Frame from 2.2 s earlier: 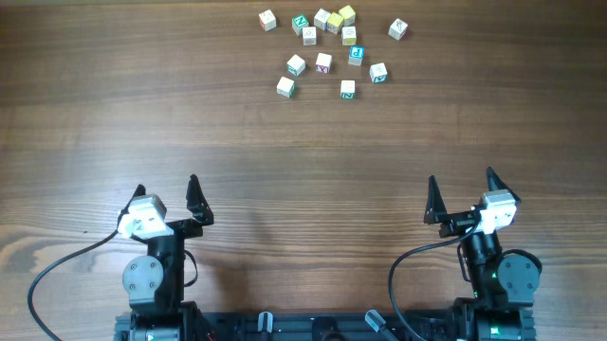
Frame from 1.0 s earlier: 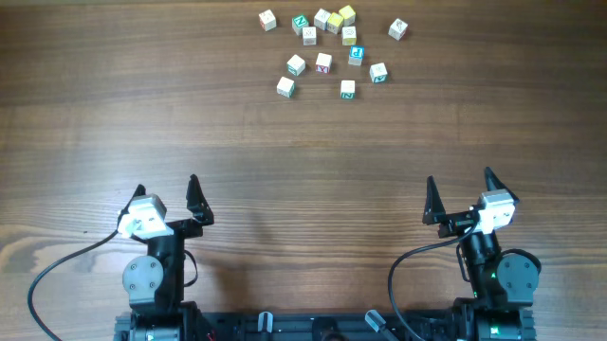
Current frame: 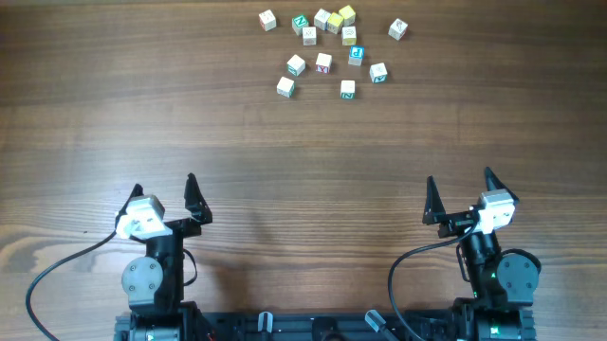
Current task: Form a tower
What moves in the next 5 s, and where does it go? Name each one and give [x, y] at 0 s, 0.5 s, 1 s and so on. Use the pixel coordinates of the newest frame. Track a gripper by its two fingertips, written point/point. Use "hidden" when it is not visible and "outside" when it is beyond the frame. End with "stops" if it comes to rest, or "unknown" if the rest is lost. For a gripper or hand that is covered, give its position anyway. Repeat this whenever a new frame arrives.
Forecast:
robot's left gripper: [141, 185]/[191, 176] [162, 176]/[211, 178] [159, 121]/[212, 128] [207, 59]/[256, 74] [235, 38]/[281, 57] [246, 26]/[293, 48] [263, 16]/[307, 35] [273, 38]/[310, 59] [283, 54]/[310, 73] [294, 60]/[302, 66] [287, 25]/[295, 31]

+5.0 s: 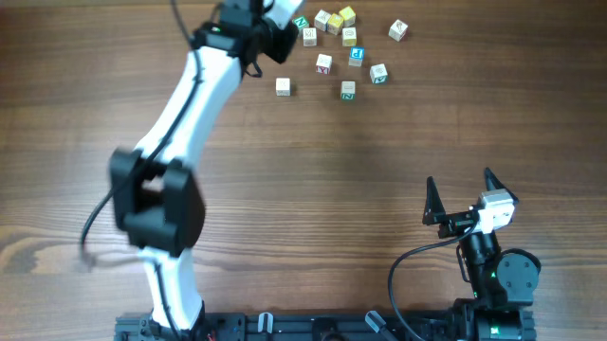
white block with green letter: hidden [287, 55] [324, 139] hidden hidden hidden hidden hidden hidden hidden hidden
robot's left gripper: [287, 25]/[295, 31] [258, 35]/[269, 43] [321, 129]/[329, 135] [345, 156]/[353, 162] [336, 144]/[346, 148] [331, 144]/[343, 145] [329, 144]/[346, 145] [326, 147]/[341, 146] [323, 146]/[338, 145] [310, 148]/[351, 144] [313, 118]/[359, 122]

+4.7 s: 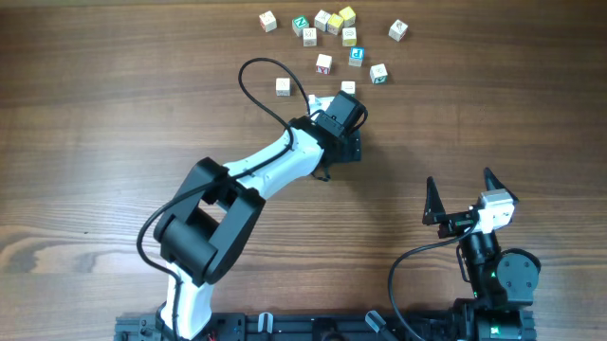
robot's left gripper: [309, 148]/[351, 146] [312, 66]/[362, 71] [284, 20]/[342, 26] [282, 7]/[328, 9] [302, 54]/[340, 58] [318, 59]/[330, 60] [311, 42]/[322, 43] [336, 115]/[350, 115] [321, 148]/[335, 144] [327, 146]/[342, 143] [327, 144]/[341, 143]

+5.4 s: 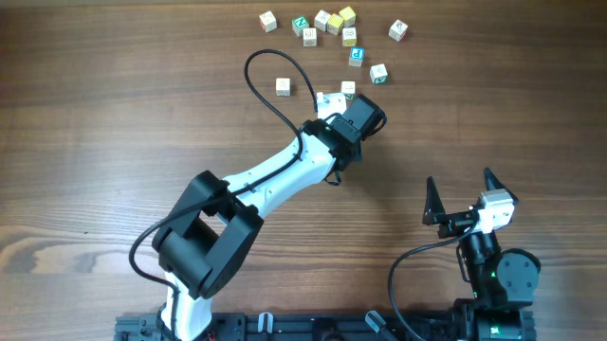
robot's left gripper: [326, 142]/[341, 141] [323, 143]/[342, 142] [310, 138]/[354, 138] [180, 105]/[235, 90] [168, 115]/[222, 100] stops
robot's right gripper: [431, 178]/[483, 169] [431, 178]/[483, 169] [431, 178]/[483, 169] [431, 178]/[483, 169] [418, 189]/[440, 172] [390, 102]/[422, 105] [375, 85]/[413, 83] [365, 73]/[402, 66] [367, 70]/[386, 66] [371, 73]/[386, 70] [371, 59]/[384, 57]

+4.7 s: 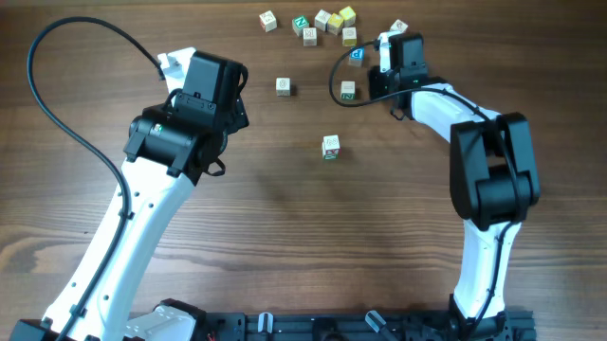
robot's right gripper: [375, 75]/[386, 73] [336, 106]/[349, 104] [327, 131]/[339, 130] [336, 138]/[349, 136] [327, 137]/[339, 135] [327, 138]/[338, 135] [325, 139]/[337, 136] [326, 138]/[338, 135] [323, 139]/[341, 136] [315, 146]/[356, 138] [312, 130]/[356, 128]

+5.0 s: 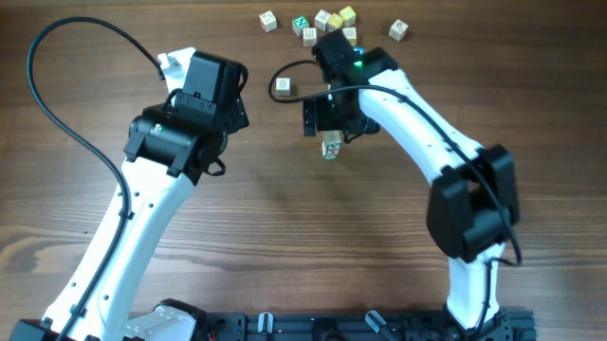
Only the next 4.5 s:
robot's right gripper: [312, 130]/[356, 128] [302, 145]/[345, 142] [308, 152]/[345, 149] [307, 146]/[347, 144] [316, 143]/[351, 140] [311, 144]/[344, 140] [311, 130]/[349, 125] [313, 139]/[351, 135] [310, 144]/[346, 141] [310, 143]/[345, 141]

